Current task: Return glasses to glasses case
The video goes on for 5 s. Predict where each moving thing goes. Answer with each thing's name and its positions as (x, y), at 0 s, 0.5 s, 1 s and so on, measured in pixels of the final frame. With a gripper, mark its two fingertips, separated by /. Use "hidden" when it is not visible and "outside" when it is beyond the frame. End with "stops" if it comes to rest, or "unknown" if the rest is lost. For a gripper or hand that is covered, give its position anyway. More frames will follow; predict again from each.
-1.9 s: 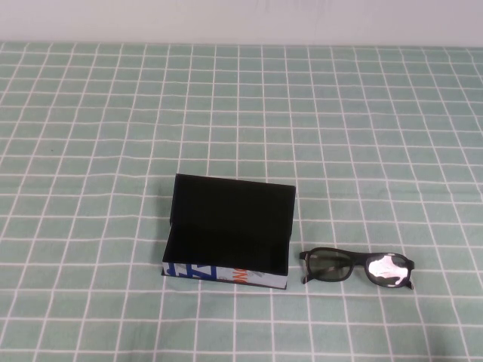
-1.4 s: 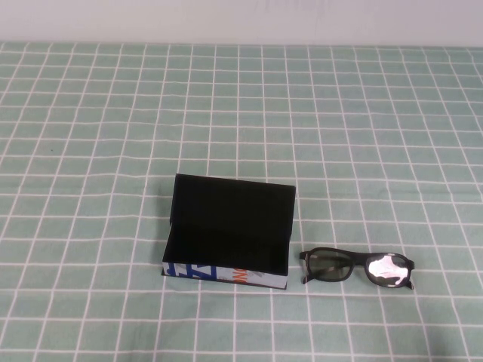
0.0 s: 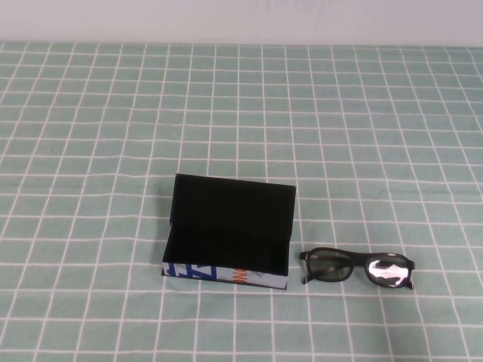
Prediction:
robot's left gripper: outside outside outside outside outside (46, 107)/(46, 107) (106, 125)/(106, 125) (150, 163)/(150, 163) (160, 166)/(160, 166) stops
robot's right gripper: outside outside outside outside outside outside (360, 223)/(360, 223) (350, 244)/(352, 228) (356, 260)/(359, 233) (351, 283)/(356, 255) (350, 273)/(351, 265)

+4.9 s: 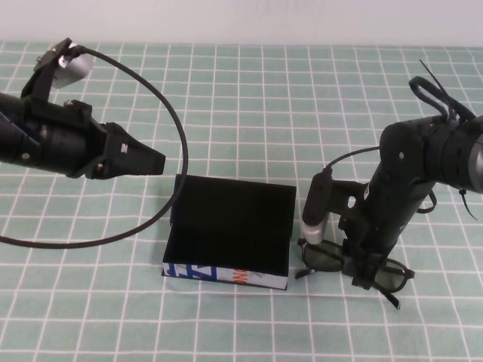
black sunglasses: (355, 269) (363, 263) (324, 211) (243, 222) (240, 228) (254, 256) (244, 255) (244, 255) (236, 256) (226, 259) (226, 261)
robot's left gripper: (160, 166)/(160, 166) (160, 166)/(160, 166) (161, 168)/(161, 168) (161, 169)/(161, 169) (161, 169)/(161, 169) (162, 170)/(162, 170) (162, 171)/(162, 171) (163, 173)/(163, 173) (163, 173)/(163, 173) (167, 180)/(167, 180) (214, 288)/(214, 288)
robot's right gripper: (350, 273)/(351, 266) (358, 265)/(359, 259) (317, 214)/(318, 208) (241, 214)/(242, 208) (237, 220)/(239, 214) (231, 227)/(235, 209) (236, 212)/(239, 193) (315, 233)/(315, 233) (295, 259)/(295, 259) (279, 227)/(279, 227) (276, 153)/(276, 153)

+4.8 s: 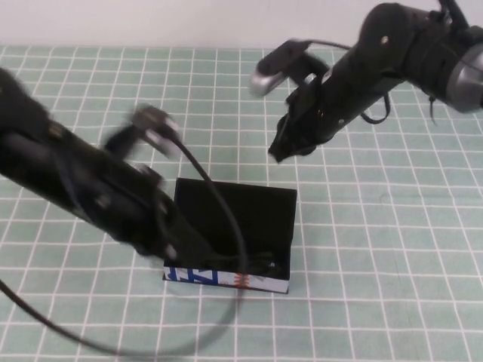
black glasses case with printed side: (230, 235) (230, 235) (230, 238) (228, 245) (227, 253) (225, 261) (227, 265) (226, 262) (226, 259) stops
robot's left gripper: (203, 251)/(203, 251) (198, 302)/(198, 302) (202, 289)/(202, 290) (206, 277)/(206, 277) (207, 279)/(207, 279) (213, 292)/(213, 292) (205, 203)/(205, 203) outside (9, 52)/(9, 52) (75, 83)/(76, 83) (81, 84)/(81, 84)
robot's right gripper: (277, 150)/(277, 150) (261, 162)/(261, 162) (247, 181)/(247, 181) (234, 193)/(234, 193) (200, 233)/(200, 233) (203, 258)/(203, 258) (233, 117)/(233, 117) outside outside outside outside

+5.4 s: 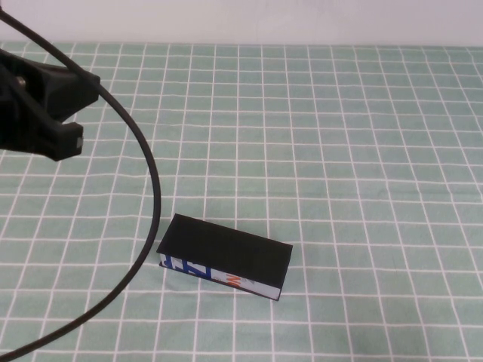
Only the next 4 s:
robot's left gripper: (90, 86)/(90, 86) (88, 87)/(88, 87) outside outside outside outside stops

